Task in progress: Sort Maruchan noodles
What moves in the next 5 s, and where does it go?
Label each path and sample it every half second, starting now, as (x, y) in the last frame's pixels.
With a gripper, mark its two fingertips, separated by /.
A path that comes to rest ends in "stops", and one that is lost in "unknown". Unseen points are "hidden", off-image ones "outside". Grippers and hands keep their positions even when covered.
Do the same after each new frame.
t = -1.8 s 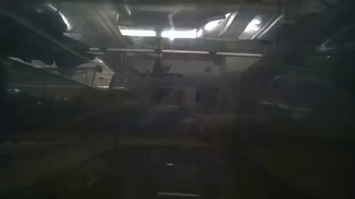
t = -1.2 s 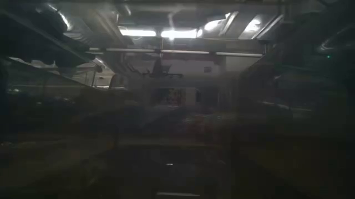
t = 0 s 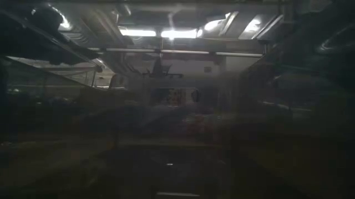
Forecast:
left gripper: (75, 65)/(57, 65) (72, 48)/(49, 36) outside outside outside outside (97, 56)/(68, 48) (90, 75)/(62, 72) (82, 93)/(54, 93) (80, 101)/(55, 101) (79, 102)/(62, 102)
right gripper: outside outside outside (249, 26)/(256, 39) (247, 30)/(254, 44) (245, 34)/(252, 48) (245, 36)/(252, 49) (245, 39)/(253, 52) stops

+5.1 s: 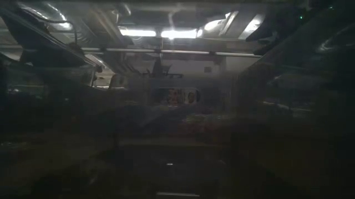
left gripper: (79, 102)/(64, 102) (99, 84)/(90, 85) outside outside outside outside outside outside outside (67, 83)/(42, 82) (72, 42)/(46, 34)
right gripper: (245, 40)/(254, 53) (245, 40)/(254, 53) (246, 41)/(254, 54) (247, 43)/(255, 55) (247, 44)/(255, 56) (248, 47)/(257, 54) (248, 51)/(257, 52) stops

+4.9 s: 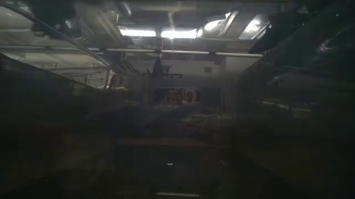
blue and yellow soy sauce ramen packet: hidden hidden hidden hidden hidden hidden hidden (130, 95) (141, 90) (157, 65) (168, 39)
left gripper: (64, 40)/(34, 32) (104, 51)/(92, 41) (119, 76)/(105, 71) (127, 96)/(113, 93) (124, 106)/(112, 106) (126, 102)/(116, 102) (130, 88)/(122, 88) (136, 76)/(130, 76) (143, 76)/(137, 76) (150, 51)/(142, 51) (155, 30)/(146, 32)

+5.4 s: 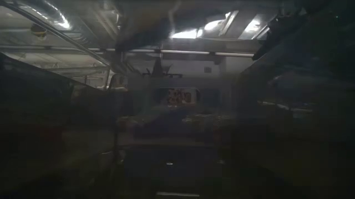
blue and yellow soy sauce ramen packet: (164, 14) (180, 6) (177, 44) (173, 62) (160, 90) (159, 100) stops
translucent gray plastic bin: (177, 102) (177, 102) (177, 102) (175, 102) (166, 102) stops
left gripper: outside outside outside (156, 8)/(143, 9) (150, 38)/(136, 38) (159, 42)/(125, 52) (169, 25)/(109, 47) outside outside outside outside
right gripper: (252, 59)/(260, 59) (254, 61)/(261, 62) (256, 69)/(263, 72) (256, 69)/(263, 72) (234, 72)/(242, 76) (230, 71)/(239, 75) (220, 65)/(230, 68) (197, 54)/(207, 54) (175, 43)/(185, 40) (163, 42)/(174, 38) (165, 54)/(180, 53)

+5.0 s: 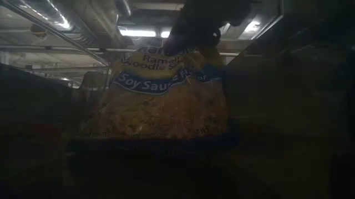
blue and yellow soy sauce ramen packet: (160, 101) (166, 104) (172, 108) (179, 112) (180, 114) (182, 115) (183, 117) (190, 122) (191, 124) stops
translucent gray plastic bin: (166, 102) (170, 102) (174, 101) (177, 101) (189, 101) (200, 101) (211, 101) (214, 99) (210, 99) stops
right gripper: (165, 54)/(180, 53) (169, 60)/(183, 59) (173, 65)/(185, 65) (176, 71)/(187, 71) (176, 76)/(186, 76) (176, 81)/(185, 82) (175, 86)/(183, 87) (187, 103)/(200, 104) (186, 50)/(194, 55) outside outside

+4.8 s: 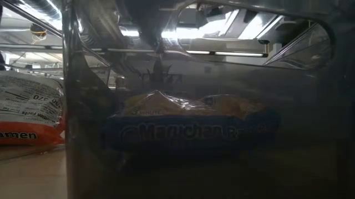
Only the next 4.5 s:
left gripper: (156, 49)/(147, 47) (156, 62)/(148, 60) (162, 83)/(153, 83) (163, 93)/(154, 93) (163, 101)/(154, 101) (163, 106)/(154, 106) (163, 108)/(154, 108) (163, 107)/(154, 107) (160, 95)/(151, 94) (156, 48)/(146, 47)

